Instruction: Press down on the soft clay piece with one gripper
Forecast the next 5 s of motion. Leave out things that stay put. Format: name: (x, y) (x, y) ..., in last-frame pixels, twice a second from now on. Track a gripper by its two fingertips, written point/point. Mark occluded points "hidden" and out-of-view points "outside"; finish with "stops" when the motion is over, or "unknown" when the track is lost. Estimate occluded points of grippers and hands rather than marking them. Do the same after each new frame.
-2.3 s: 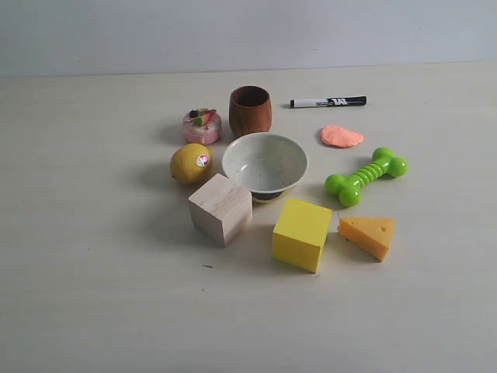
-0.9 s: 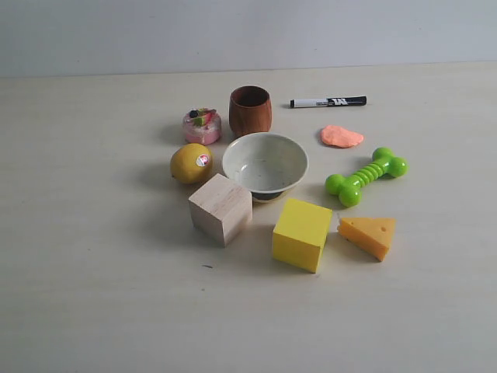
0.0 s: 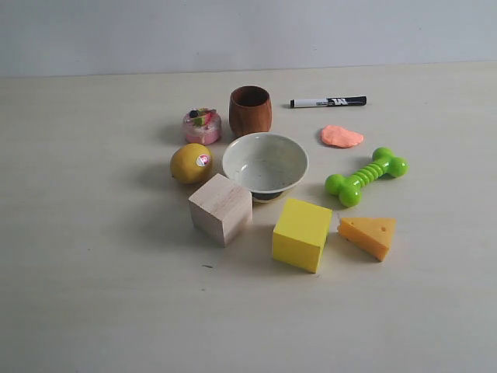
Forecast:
robot's right gripper: outside outside (406, 22)/(407, 23) (368, 41)/(368, 41) (353, 82)/(353, 82) (344, 115)/(344, 115) (342, 125)/(342, 125) (339, 134)/(340, 134) (338, 146)/(338, 145) (337, 150)/(337, 150) (337, 150)/(337, 150)

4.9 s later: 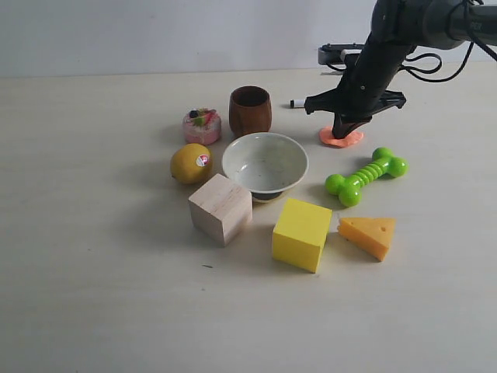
pink soft clay piece: (340, 137) (340, 137) (340, 137) (340, 137) (339, 137) (336, 137) (333, 137) stops
robot's right gripper: (337, 150)/(337, 150) (335, 149)/(335, 149) (334, 145)/(335, 145) (321, 141)/(337, 141) (321, 139)/(338, 139) (318, 136)/(335, 137) (319, 133)/(333, 133) (326, 133)/(326, 133) (326, 127)/(326, 127) (420, 9)/(421, 9) outside

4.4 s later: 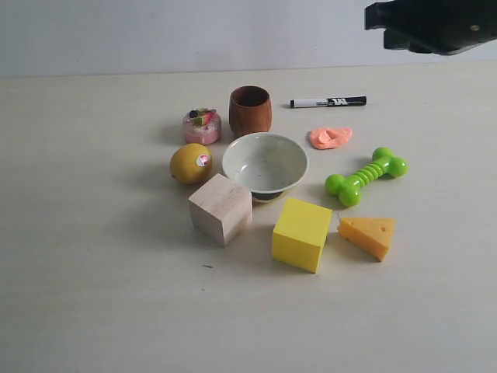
robot's right gripper: (391, 37)/(392, 37) outside outside outside outside outside outside stops

